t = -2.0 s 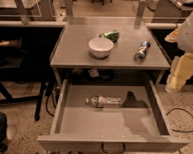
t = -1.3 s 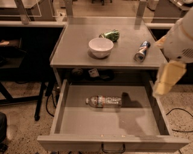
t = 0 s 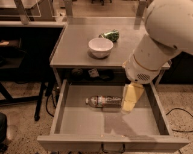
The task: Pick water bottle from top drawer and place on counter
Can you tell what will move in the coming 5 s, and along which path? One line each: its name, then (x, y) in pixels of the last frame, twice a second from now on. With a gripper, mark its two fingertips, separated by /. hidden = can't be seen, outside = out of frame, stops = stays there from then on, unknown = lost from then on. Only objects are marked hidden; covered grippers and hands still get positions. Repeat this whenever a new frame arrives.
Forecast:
robot gripper: (125, 112)/(123, 66) (121, 117)/(121, 73) (118, 122)/(119, 80) (113, 124)/(115, 85) (108, 121)/(110, 86) (103, 119)/(106, 87) (102, 117)/(105, 88) (101, 119)/(105, 91) (101, 119)/(104, 92) (101, 116)/(104, 97) (102, 113)/(104, 102)

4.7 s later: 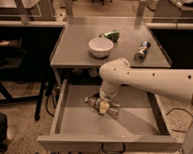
clear plastic water bottle: (103, 105) (102, 105) (102, 105) (106, 105) (110, 102) (112, 99) (110, 95) (104, 83) (100, 75) (94, 62) (88, 51)
robot gripper: (102, 114)/(104, 101) (102, 112)/(104, 102) (103, 111)/(104, 103) (106, 111)/(108, 103) (110, 109)/(112, 100) (112, 106)/(114, 97) (110, 103)/(112, 94) (104, 91)/(106, 82) (100, 83)/(102, 74) (94, 70)/(96, 61) (88, 59)/(91, 50)

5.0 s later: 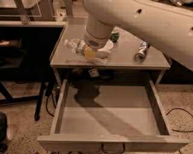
clear plastic water bottle: (88, 51) (83, 53) (80, 53) (77, 51) (71, 46) (69, 43) (73, 46) (76, 47) (79, 47) stops
white bowl: (101, 48) (101, 48) (101, 48) (101, 48) (101, 48) (101, 48) (102, 47) (104, 46) (106, 46) (107, 46) (107, 46)
robot gripper: (88, 59)/(91, 50) (82, 60)/(84, 51) (78, 60)/(81, 51) (75, 57)/(78, 49) (70, 52)/(73, 44) (67, 49)/(71, 41) (70, 51)/(74, 43) (73, 52)/(77, 44) (76, 52)/(79, 44) stops

